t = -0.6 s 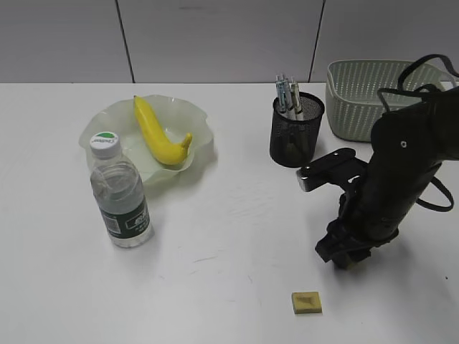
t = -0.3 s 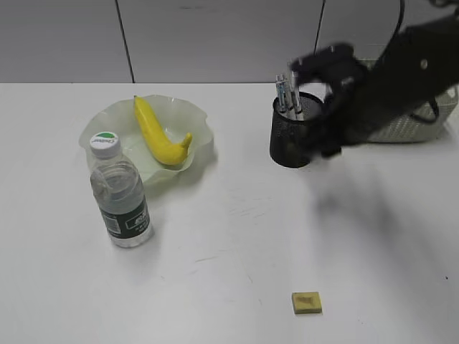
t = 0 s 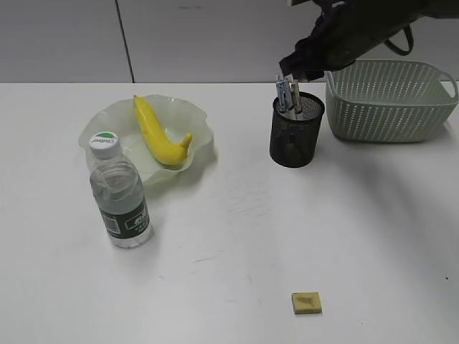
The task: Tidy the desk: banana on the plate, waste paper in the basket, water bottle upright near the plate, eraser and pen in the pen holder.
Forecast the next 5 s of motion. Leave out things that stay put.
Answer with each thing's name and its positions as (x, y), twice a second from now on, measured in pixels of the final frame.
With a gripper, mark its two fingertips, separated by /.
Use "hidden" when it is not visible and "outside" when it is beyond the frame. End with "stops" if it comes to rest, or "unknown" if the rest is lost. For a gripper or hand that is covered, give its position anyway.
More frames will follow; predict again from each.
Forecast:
yellow eraser: (303, 76) (301, 101) (300, 125) (299, 141) (299, 141) (299, 141) hidden hidden hidden hidden hidden
robot's left gripper: outside outside outside (45, 130)/(62, 148) (301, 252)/(308, 284) (313, 295)/(319, 326) (315, 296)/(317, 306) (323, 34)/(329, 37) (302, 76)/(320, 86) (307, 8)/(322, 14) (95, 120)/(108, 132)
robot's right gripper: (295, 73)/(312, 66) (302, 91)/(333, 80) outside outside stops

